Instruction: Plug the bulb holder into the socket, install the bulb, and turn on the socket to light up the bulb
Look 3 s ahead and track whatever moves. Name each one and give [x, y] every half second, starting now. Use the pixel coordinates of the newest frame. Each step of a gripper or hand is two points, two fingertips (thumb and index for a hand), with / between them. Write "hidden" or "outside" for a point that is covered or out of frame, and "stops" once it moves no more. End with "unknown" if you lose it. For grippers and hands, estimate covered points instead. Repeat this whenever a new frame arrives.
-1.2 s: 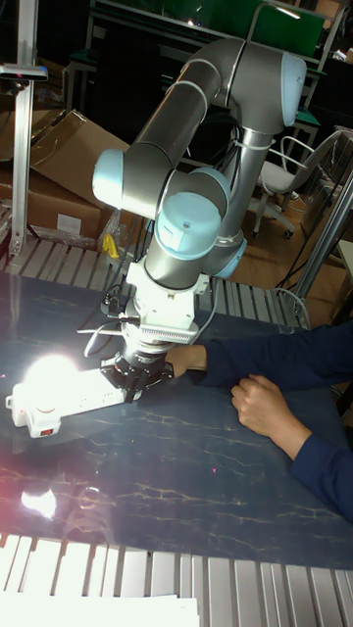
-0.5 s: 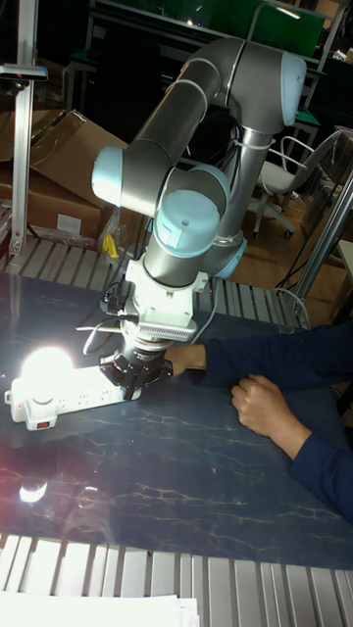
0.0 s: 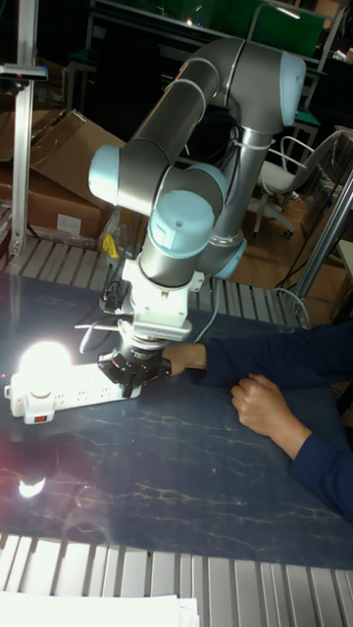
white power strip: [74, 388] [74, 387] [74, 386] [74, 388] [87, 388] [100, 388] [108, 388]
white light bulb: [45, 367] [44, 366] [44, 367] [46, 373] [62, 372] [78, 371] [87, 371]
white bulb holder with red switch: [39, 407] [38, 406] [38, 407] [39, 411] [53, 410] [68, 409] [76, 409]
robot gripper: [124, 397]/[129, 397] [123, 393]/[128, 394] [118, 395]/[123, 396] [107, 405]/[113, 406] [109, 424]/[115, 425] [111, 443]/[117, 444] [112, 454]/[119, 456]
hand on the left: [141, 380]/[130, 370] [141, 380]/[130, 370] [141, 379]/[130, 369] [141, 380]/[130, 370] [152, 380]/[141, 370] [164, 379]/[153, 370] [170, 379]/[159, 370]

